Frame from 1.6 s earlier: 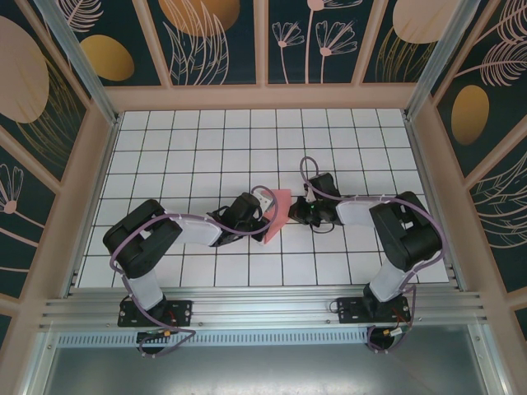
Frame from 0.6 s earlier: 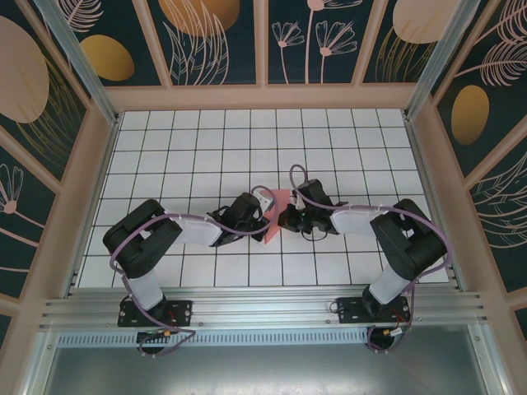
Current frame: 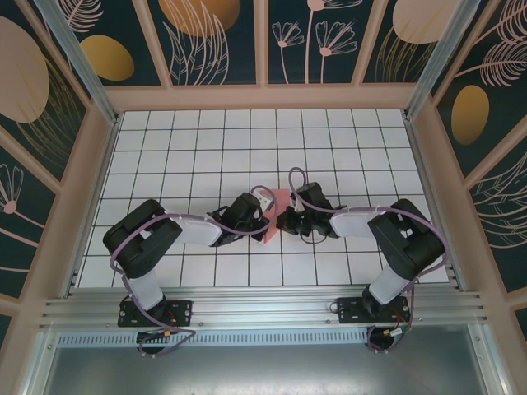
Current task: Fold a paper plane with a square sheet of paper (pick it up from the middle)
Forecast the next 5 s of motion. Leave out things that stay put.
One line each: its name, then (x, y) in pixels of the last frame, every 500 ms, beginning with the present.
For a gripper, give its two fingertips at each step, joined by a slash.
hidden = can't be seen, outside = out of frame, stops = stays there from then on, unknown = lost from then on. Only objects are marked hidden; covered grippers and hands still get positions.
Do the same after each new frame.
robot's right gripper: (277, 225)/(277, 225) (275, 230)/(276, 230) (278, 215)/(279, 216) (279, 204)/(279, 204) (279, 204)/(279, 204) (284, 206)/(285, 206) (277, 231)/(278, 232) (274, 232)/(275, 233) (273, 231)/(274, 232) (272, 232)/(272, 233) (267, 232)/(268, 232)

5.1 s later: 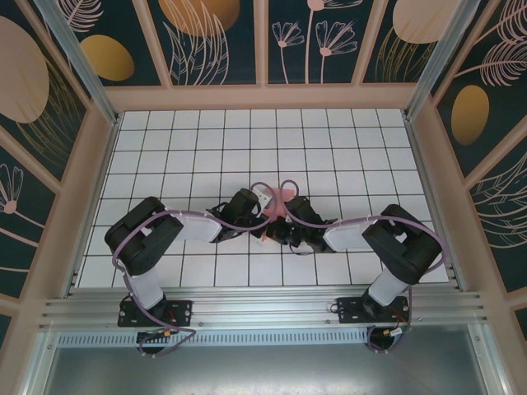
robot's left gripper: (267, 220)/(267, 220) (267, 220)/(268, 220) (268, 220)/(268, 220) (268, 220)/(268, 220) (268, 219)/(268, 220) (269, 219)/(269, 219) (269, 219)/(269, 219) (269, 219)/(269, 219) (269, 219)/(269, 219) (260, 216)/(270, 221) (268, 208)/(269, 208)
robot's right gripper: (267, 232)/(267, 233) (266, 233)/(266, 233) (264, 236)/(264, 236) (263, 237)/(263, 237) (277, 219)/(278, 219) (279, 219)/(280, 219) (282, 213)/(283, 213) (286, 209)/(286, 209) (291, 209)/(291, 210) (295, 200)/(298, 202) (291, 202)/(297, 205)

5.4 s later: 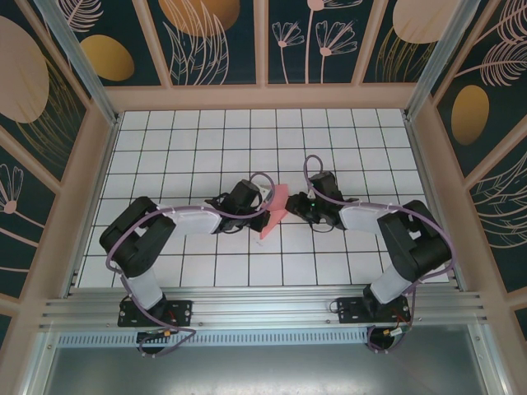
pink folded paper: (273, 207) (273, 207) (273, 207) (273, 207) (272, 207) (270, 210) (274, 211) (282, 214) stops
robot's left gripper: (267, 218)/(267, 218) (265, 220)/(265, 220) (266, 220)/(266, 220) (266, 220)/(266, 220) (266, 220)/(266, 220) (259, 211)/(267, 214) (257, 225)/(265, 229) (264, 231)/(272, 237) (270, 228)/(278, 234) (276, 228)/(277, 229) (277, 229)/(277, 229)
robot's right gripper: (287, 206)/(293, 209) (283, 209)/(290, 213) (281, 207)/(288, 211) (279, 204)/(284, 208) (276, 206)/(278, 208) (275, 209)/(275, 210) (282, 214)/(283, 214) (287, 216)/(288, 216) (286, 215)/(286, 216) (286, 215)/(287, 216) (285, 208)/(292, 214)

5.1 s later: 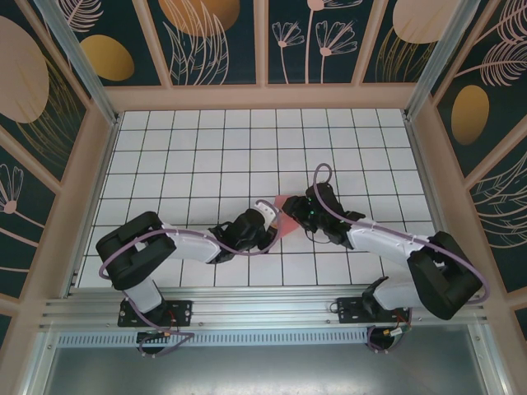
robot's left gripper: (276, 229)/(276, 229) (270, 229)/(271, 230) (267, 228)/(267, 228) (266, 228)/(266, 228) (264, 227)/(264, 227) stops
robot's right gripper: (286, 206)/(294, 213) (291, 215)/(295, 217) (284, 221)/(285, 221) (280, 222)/(281, 222) stops

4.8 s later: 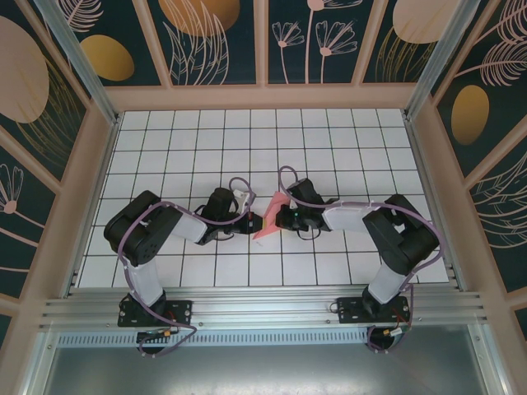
robot's right gripper: (278, 222)/(278, 223) (277, 222)/(278, 222) (278, 222)/(278, 222) (278, 222)/(278, 222) (281, 211)/(282, 211) (279, 203)/(283, 204) (274, 208)/(275, 208) (274, 212)/(276, 213) (276, 211)/(277, 212) (277, 203)/(281, 205) (276, 206)/(278, 207)

